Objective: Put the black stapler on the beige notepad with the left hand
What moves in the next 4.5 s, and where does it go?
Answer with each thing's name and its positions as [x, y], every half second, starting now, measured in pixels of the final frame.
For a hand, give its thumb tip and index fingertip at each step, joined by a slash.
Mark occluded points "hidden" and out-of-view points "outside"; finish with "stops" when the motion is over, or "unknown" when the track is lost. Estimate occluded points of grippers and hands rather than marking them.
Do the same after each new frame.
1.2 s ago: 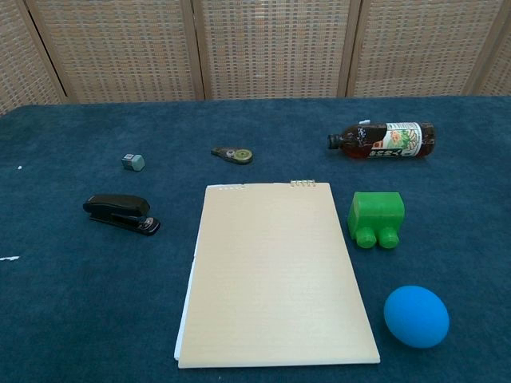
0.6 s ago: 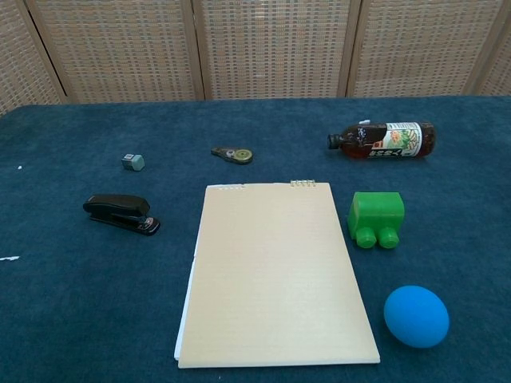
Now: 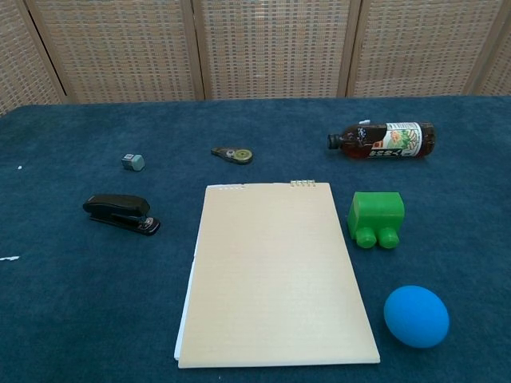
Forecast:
black stapler: [121, 213] [121, 213] [121, 213] [121, 213] [132, 204] [188, 198] [255, 194] [254, 223] [247, 235] [247, 235]
left robot hand: outside [0, 174]/[30, 132] [65, 196]/[89, 163] [92, 214]/[115, 184] [133, 211]/[143, 184] [194, 206]/[204, 180] [259, 203]/[273, 176] [250, 228]/[272, 196] [209, 217]/[256, 145] [126, 180]/[159, 82]

